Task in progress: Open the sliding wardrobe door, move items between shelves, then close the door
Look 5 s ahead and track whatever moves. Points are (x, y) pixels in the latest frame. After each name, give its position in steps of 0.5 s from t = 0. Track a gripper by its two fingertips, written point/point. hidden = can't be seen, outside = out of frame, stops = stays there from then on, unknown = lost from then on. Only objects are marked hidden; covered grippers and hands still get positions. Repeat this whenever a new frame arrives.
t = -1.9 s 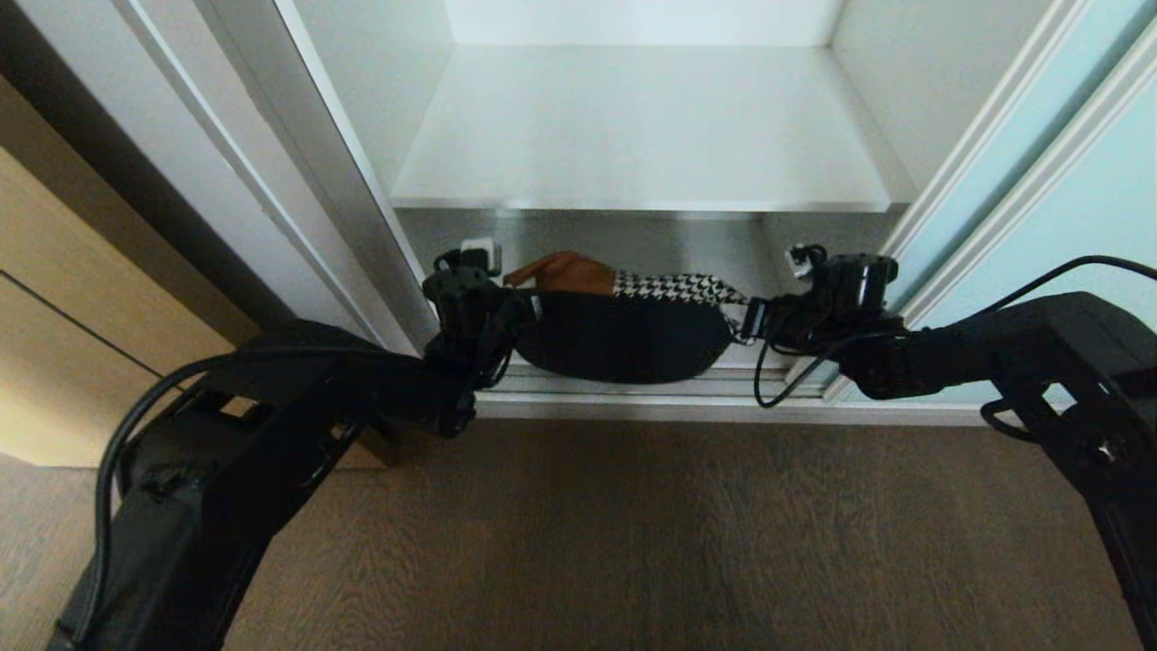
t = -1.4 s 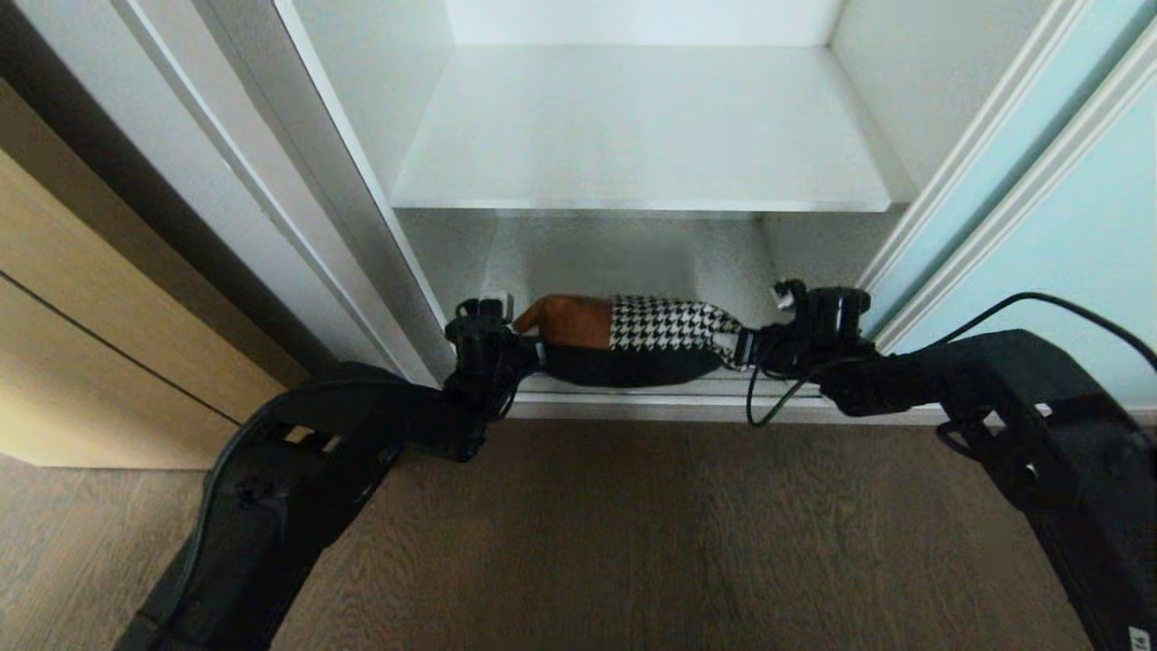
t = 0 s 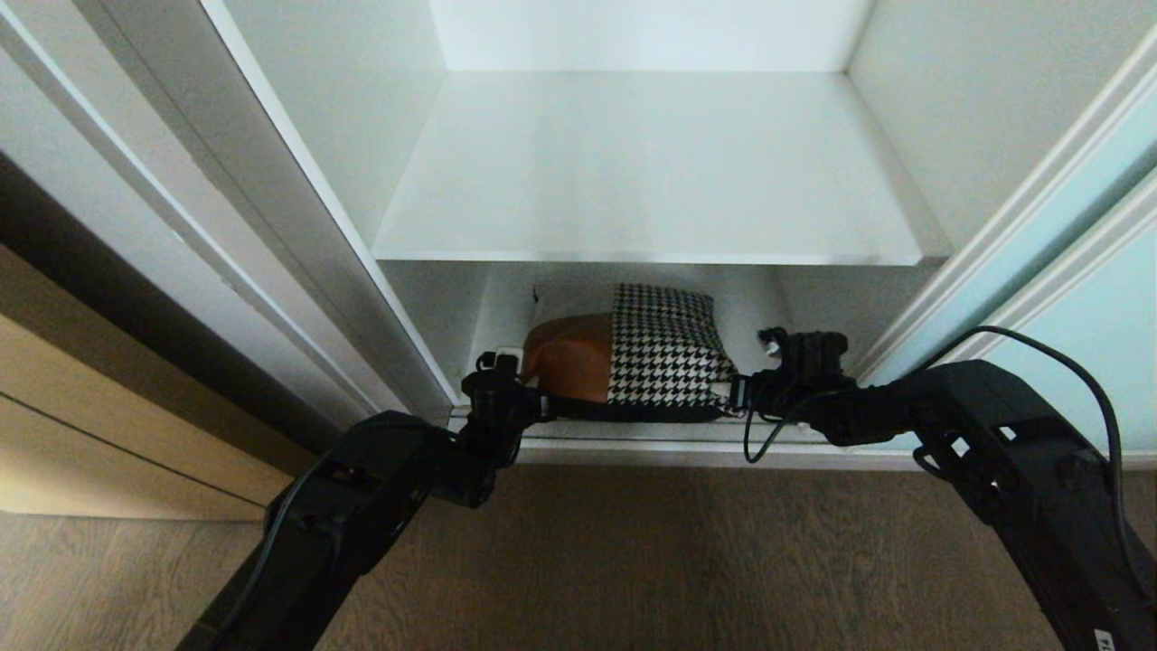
light blue sliding door: (1065, 367) (1070, 390) (1074, 411) stops
robot's left gripper: (525, 374)/(528, 374) (523, 378)/(526, 378) (519, 390)/(521, 390) (507, 387)/(525, 390) (494, 389)/(536, 394) (510, 395)/(562, 402) (514, 402)/(569, 410) (516, 403)/(571, 410) (516, 406)/(571, 414) (522, 451)/(576, 461) (529, 474)/(559, 480)
robot's right gripper: (714, 380)/(716, 380) (716, 382)/(718, 383) (728, 396)/(730, 396) (727, 396)/(730, 396) (722, 395)/(725, 395) (715, 397)/(723, 397) (705, 388)/(734, 388) (704, 393)/(743, 390) (711, 386)/(755, 381) (706, 407)/(750, 400) (713, 436)/(740, 433)

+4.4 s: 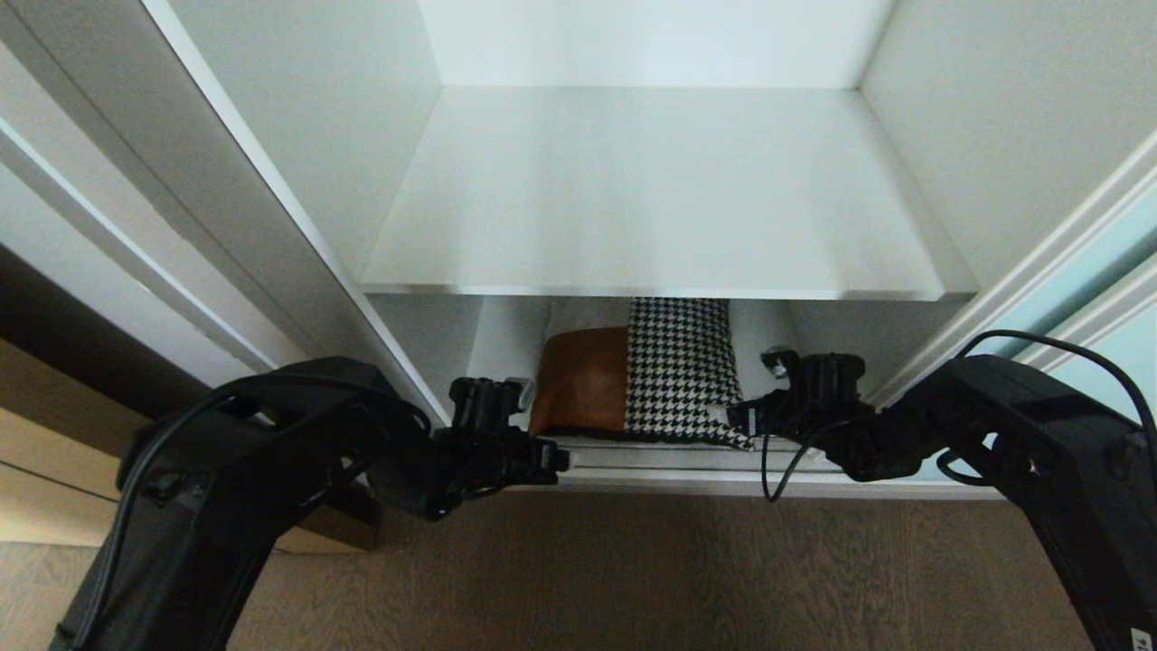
robot's left gripper: (523, 441)/(576, 451) (527, 471)/(563, 478) (535, 486)/(536, 487) (532, 468)/(533, 469) (546, 447)/(547, 447) (552, 439)/(553, 439) (552, 425)/(552, 425) (547, 440)/(548, 441) stops
robot's right gripper: (708, 401)/(752, 394) (712, 432)/(743, 428) (725, 437)/(726, 437) (718, 432)/(718, 432) (716, 429)/(717, 429) (715, 431)/(716, 431) (716, 431)/(717, 431) (712, 436)/(712, 436) (710, 436)/(710, 436) (702, 442)/(703, 442) (691, 439)/(692, 439)

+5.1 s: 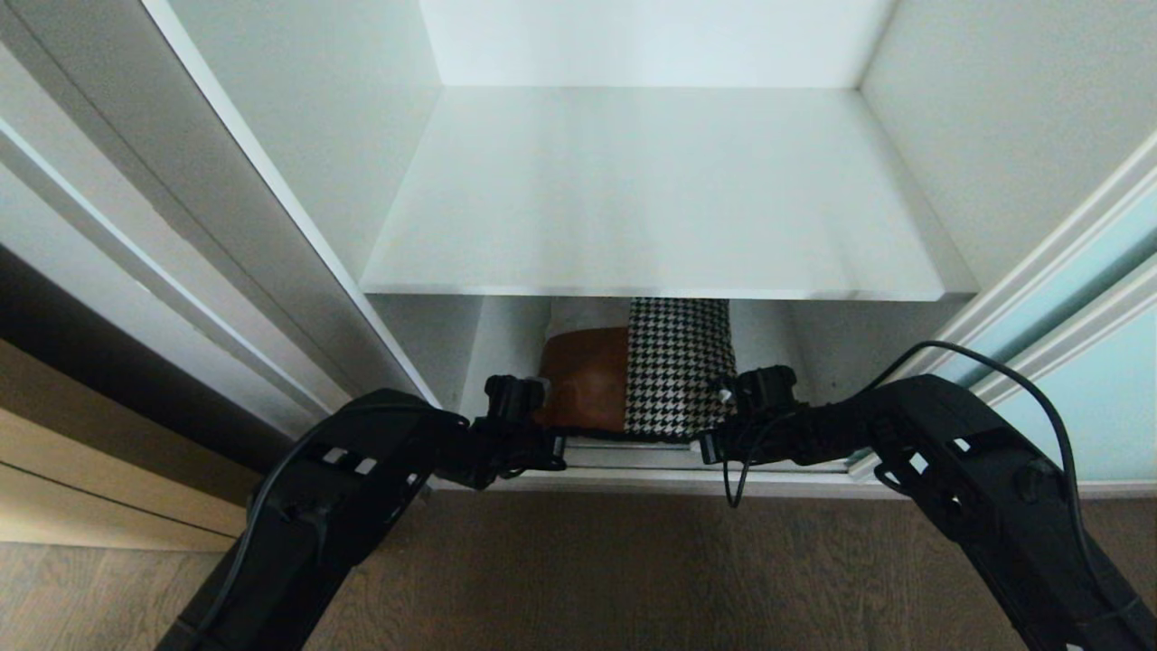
brown and houndstooth cushion: (638, 362) (638, 362) (638, 362) (638, 362) (638, 370) (639, 378) stops
light blue sliding door: (1074, 411) (1074, 411) (1074, 411) (1074, 411) (1075, 426) (1077, 443) (1078, 458) stops
robot's left gripper: (549, 437)/(550, 438) (550, 436)/(550, 437) (550, 436)/(550, 436) (551, 438)/(552, 438) (553, 438)/(553, 438) (553, 436)/(554, 436) (550, 436)/(551, 436) (543, 418)/(544, 419) (510, 419)/(511, 419) (423, 390)/(424, 390) (215, 368)/(217, 368)
robot's right gripper: (690, 440)/(691, 440) (685, 443)/(685, 443) (687, 421)/(688, 421) (697, 426)/(697, 425) (700, 430)/(701, 429) (702, 430)/(703, 430) (708, 439)/(709, 439) (729, 462)/(730, 461) (757, 490)/(758, 490) (814, 517)/(815, 516) (915, 526)/(917, 525)

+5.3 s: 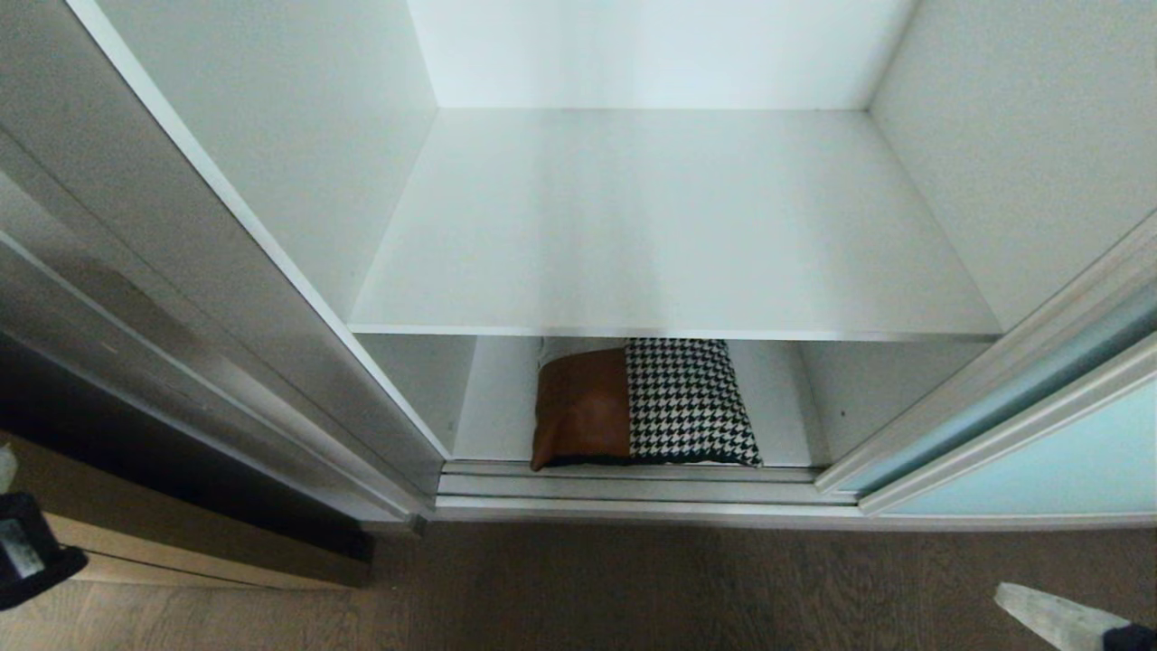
robot's left gripper: (4, 444)/(7, 443) outside outside outside outside stops
robot's right gripper: (1003, 577)/(1004, 576) (1126, 641)/(1127, 640) (1149, 648)/(1150, 647) (1153, 649)/(1154, 649) outside outside outside outside outside outside outside

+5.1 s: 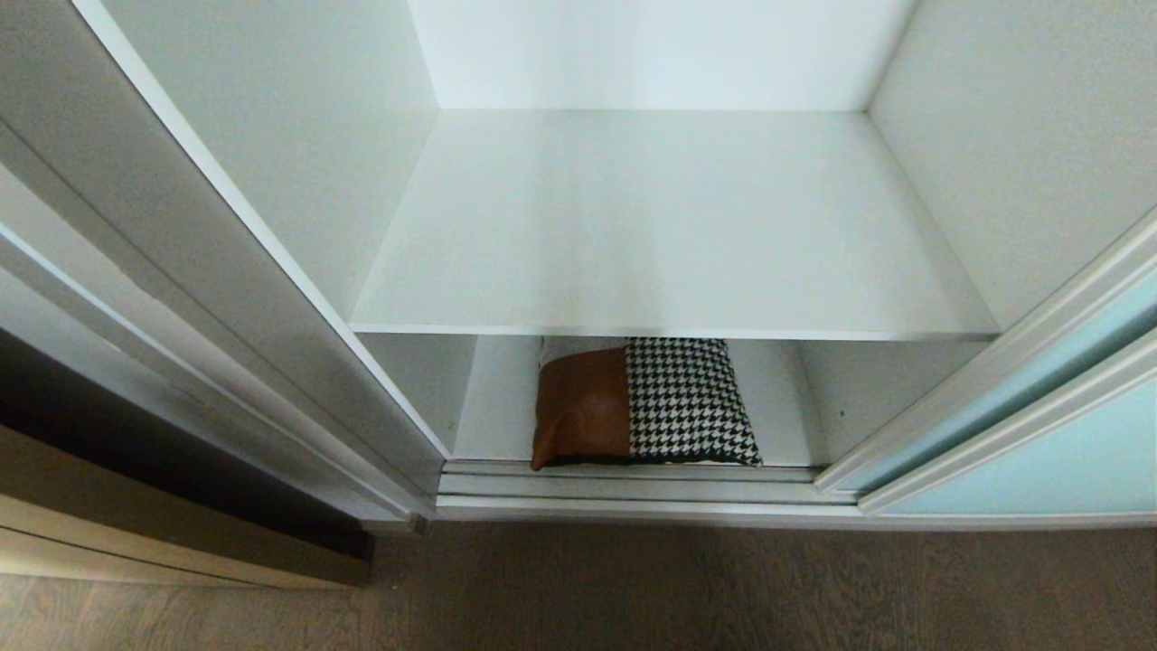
brown and houndstooth cushion: (640, 385) (639, 378) (638, 367) (636, 336) stops
light blue sliding door: (1078, 458) (1074, 445) (1068, 423) (1059, 365) stops

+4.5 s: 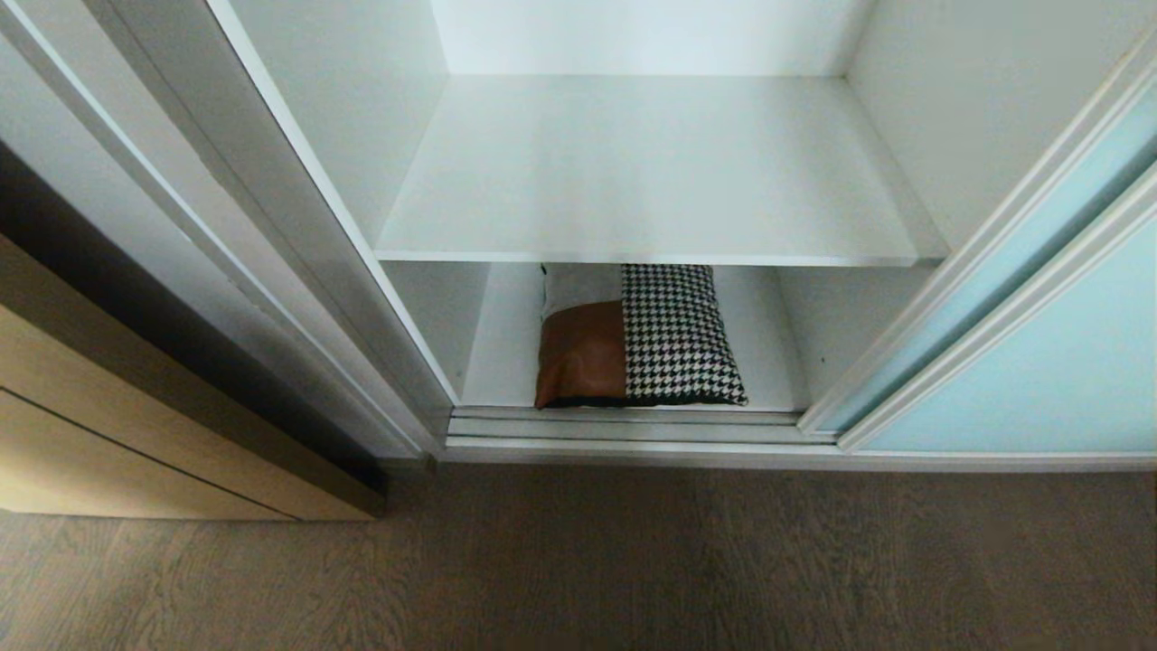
light blue sliding door: (1058, 360) (1058, 360) (1058, 360) (1058, 360) (1058, 360) (1058, 360) (1058, 360) (1056, 357) (1048, 342) (1030, 307) (994, 267)
robot's right gripper: outside outside outside outside outside outside outside outside outside (1148, 96)/(1149, 96) (1140, 125)/(1141, 125)

